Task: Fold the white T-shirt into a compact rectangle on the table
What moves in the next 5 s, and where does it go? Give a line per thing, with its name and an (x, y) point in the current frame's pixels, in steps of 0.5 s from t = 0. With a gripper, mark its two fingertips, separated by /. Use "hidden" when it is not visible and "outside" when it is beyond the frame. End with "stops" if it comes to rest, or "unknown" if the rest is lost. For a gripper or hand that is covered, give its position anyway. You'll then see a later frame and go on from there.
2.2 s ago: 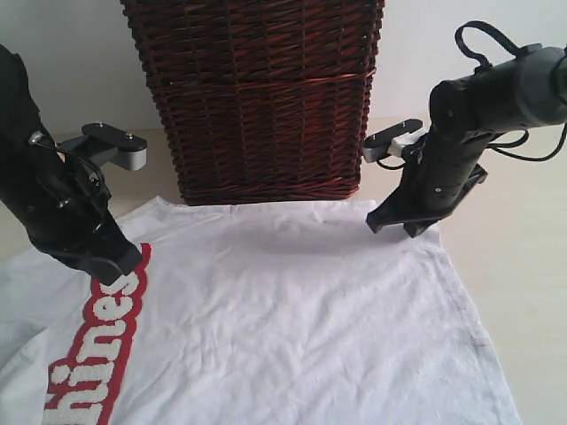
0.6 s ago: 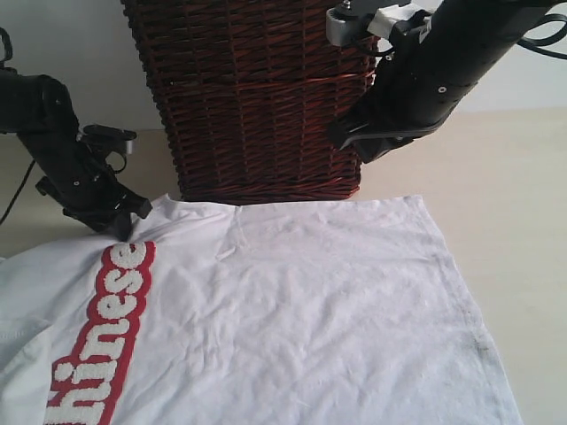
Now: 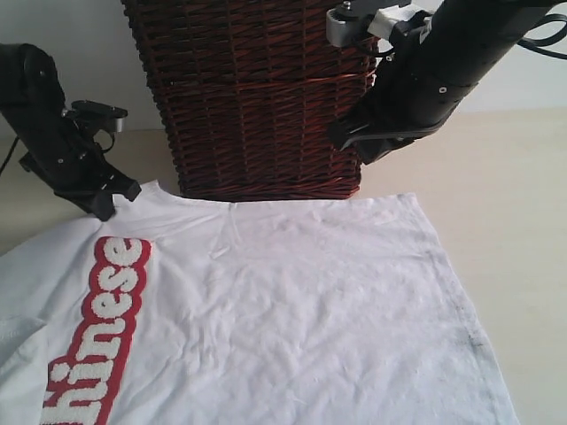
white T-shirt with red lettering: (245, 316) (246, 319) (254, 328) (257, 331) (257, 331) (257, 331) (245, 320) (225, 301) (234, 310) stops
robot's left gripper: (105, 215)/(111, 217) (97, 227)/(104, 230) (110, 249)/(134, 274) (136, 252)/(168, 276) (143, 244)/(174, 248) (153, 256)/(173, 259) (97, 184)/(100, 185) (43, 129)/(64, 134) (44, 155)/(58, 158) (97, 208)/(97, 208) (95, 197)/(95, 197)
robot's right gripper: (361, 158)/(367, 156) (363, 162)/(369, 160) (365, 166)/(370, 164) (366, 168)/(371, 165) (365, 166)/(370, 164) (364, 163)/(369, 161) (364, 164)/(369, 161) (347, 172)/(353, 170) (347, 183)/(352, 181) (343, 172)/(348, 170) (341, 164)/(346, 162)

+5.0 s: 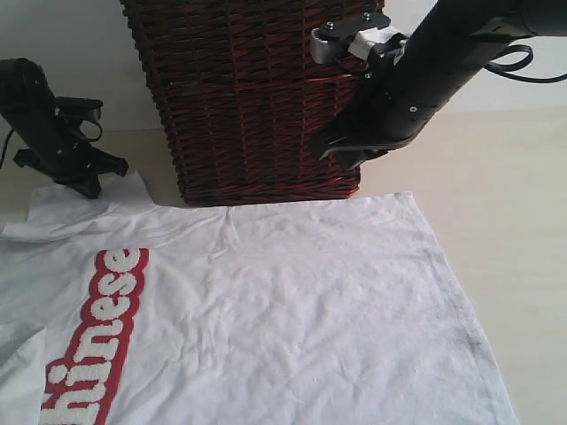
robot's left gripper: (95, 197)/(95, 197) (123, 186)/(123, 186) (131, 173)/(138, 174) (106, 187)/(107, 187) (126, 171)/(127, 171) (76, 143)/(77, 143) (16, 220)/(17, 220) (2, 352)/(2, 352) (23, 383)/(41, 397) outside outside/(16, 378)
robot's right gripper: (341, 164)/(346, 162) (341, 163)/(346, 161) (341, 163)/(346, 161) (342, 165)/(347, 163) (342, 165)/(347, 163) (387, 192)/(387, 192) (415, 272)/(415, 272) (424, 270)/(424, 270) (422, 265)/(423, 265) (419, 265)/(419, 265) (412, 264)/(412, 264)

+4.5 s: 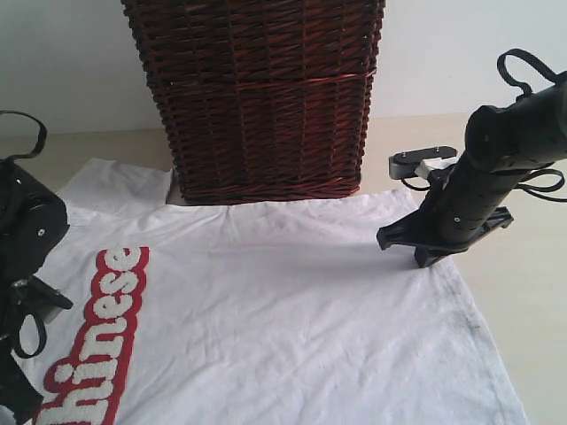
white T-shirt with red lettering: (235, 306) (234, 306) (234, 306) (234, 306) (231, 306) (225, 306) (217, 305) (225, 305) stops
robot's left gripper: outside outside/(16, 378) outside outside outside outside (37, 298)/(38, 298) outside outside outside outside
robot's right gripper: (419, 265)/(419, 265) (412, 264)/(412, 264) (412, 265)/(413, 265) (412, 265)/(412, 265) (411, 265)/(411, 265) (415, 236)/(416, 236) (390, 239)/(391, 239) (414, 268)/(414, 268) (407, 227)/(428, 217) (408, 218)/(431, 206) (408, 218)/(431, 206)

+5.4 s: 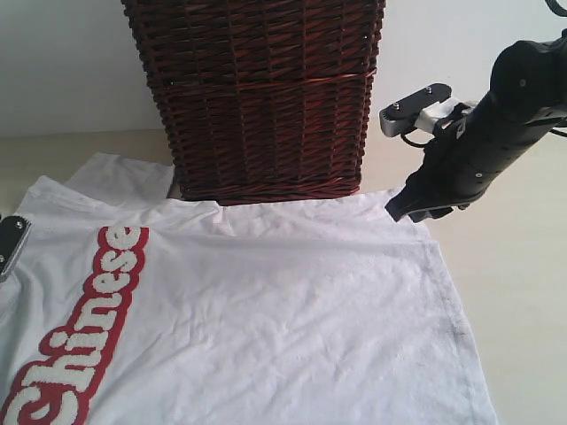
robot's right gripper: (408, 218)/(430, 206) (416, 249)/(429, 229) (478, 351)/(467, 297) (462, 353)/(449, 299) (460, 353)/(448, 301) (447, 340)/(436, 287) (455, 351)/(441, 299) (457, 351)/(445, 299) (461, 348)/(453, 311) (462, 327)/(461, 325) (461, 323)/(460, 321)

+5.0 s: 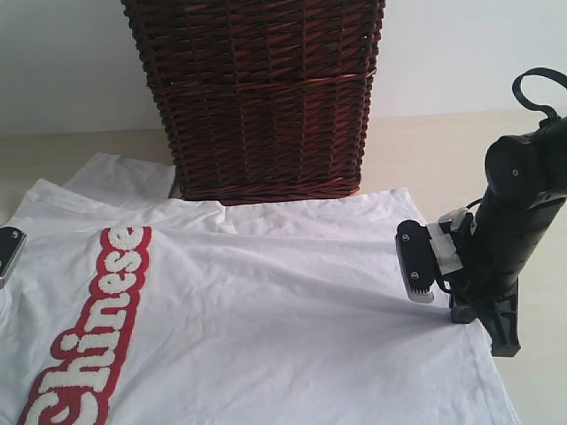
white T-shirt with red lettering: (230, 305) (230, 305) (229, 305) (244, 272) (269, 218) (252, 222) (208, 264) (181, 289) (181, 289) (197, 291) (209, 293)
robot's left gripper: outside outside outside outside outside outside outside outside outside outside outside/(23, 287)
robot's right gripper: (461, 323)/(460, 321) (460, 322)/(459, 320) (460, 321)/(459, 319) (513, 173)/(514, 170) outside outside (458, 192)/(465, 176) (449, 150)/(463, 139) (396, 283)/(396, 282) (433, 336)/(433, 336) (518, 323)/(518, 323)

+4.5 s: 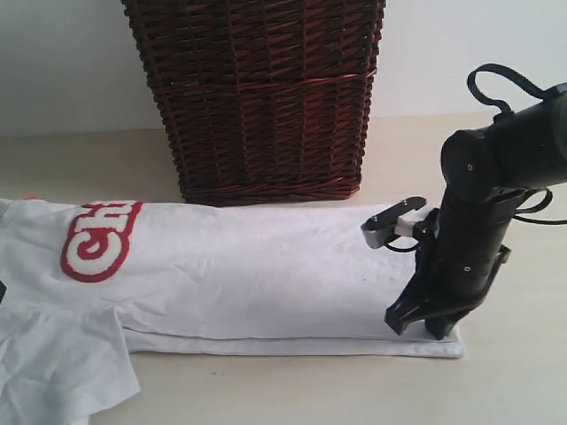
white T-shirt with red lettering: (197, 291) (209, 293) (221, 295) (229, 297) (230, 297) (225, 307) (213, 308) stops
robot's left gripper: outside outside/(23, 287) outside/(25, 263) outside/(42, 272) (43, 302)/(91, 280) (62, 328)/(66, 326) outside/(2, 335) outside (49, 320)/(105, 333) (108, 414)/outside outside
robot's right gripper: (433, 336)/(433, 336) (518, 323)/(518, 323) (419, 213)/(447, 201) (381, 185)/(410, 176) (371, 188)/(399, 180) (370, 193)/(398, 185) (371, 197)/(398, 189) (369, 198)/(397, 190) (370, 198)/(397, 190) (371, 203)/(399, 194) (371, 203)/(399, 194)

